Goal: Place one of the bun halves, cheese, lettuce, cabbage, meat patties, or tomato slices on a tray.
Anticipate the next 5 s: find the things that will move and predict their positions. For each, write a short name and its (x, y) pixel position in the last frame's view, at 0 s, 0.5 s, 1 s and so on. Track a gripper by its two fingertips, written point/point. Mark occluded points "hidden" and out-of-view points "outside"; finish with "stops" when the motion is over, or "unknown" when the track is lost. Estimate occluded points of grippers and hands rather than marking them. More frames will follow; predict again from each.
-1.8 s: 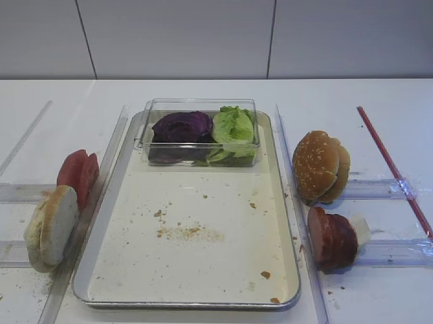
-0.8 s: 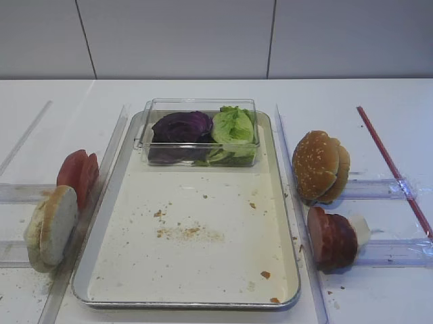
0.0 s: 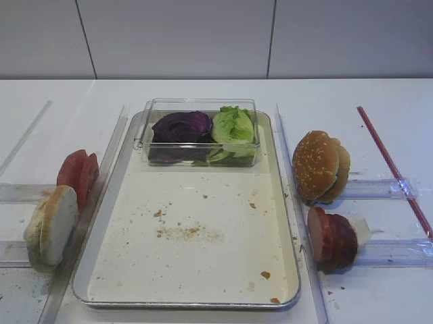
pale bottom bun half: (59, 225) (59, 225) (59, 225) (59, 225) (59, 225) (59, 225) (59, 225) (59, 226) (58, 227) (56, 223) (59, 205)
robot's left gripper: outside outside outside/(31, 156) (40, 186)/(70, 185) (40, 187)/(70, 185) (47, 197)/(75, 196) (51, 199)/(68, 198) (51, 200)/(67, 199) (51, 211)/(65, 211) (50, 208)/(59, 208) (47, 189)/(56, 189)

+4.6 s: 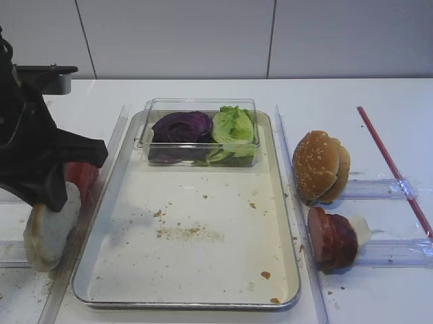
pale bottom bun half: (56, 222) (61, 203) (116, 199) (172, 194) (199, 197) (197, 207) (195, 218) (191, 224) (189, 228) stops
robot's left gripper: (49, 206)/(58, 206) (48, 184)/(57, 184) (118, 147)/(125, 145) (175, 171)/(181, 167) (184, 197)/(190, 193) (185, 211)/(190, 207) (182, 211)/(187, 208) (171, 220)/(196, 206) (167, 227)/(200, 210) (131, 200)/(167, 194) (89, 120)/(126, 124)

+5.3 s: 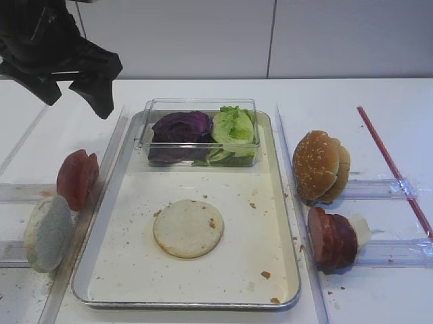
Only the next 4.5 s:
robot's left gripper: (65, 102)/(102, 110) outside/(37, 81) outside outside outside outside outside outside outside outside

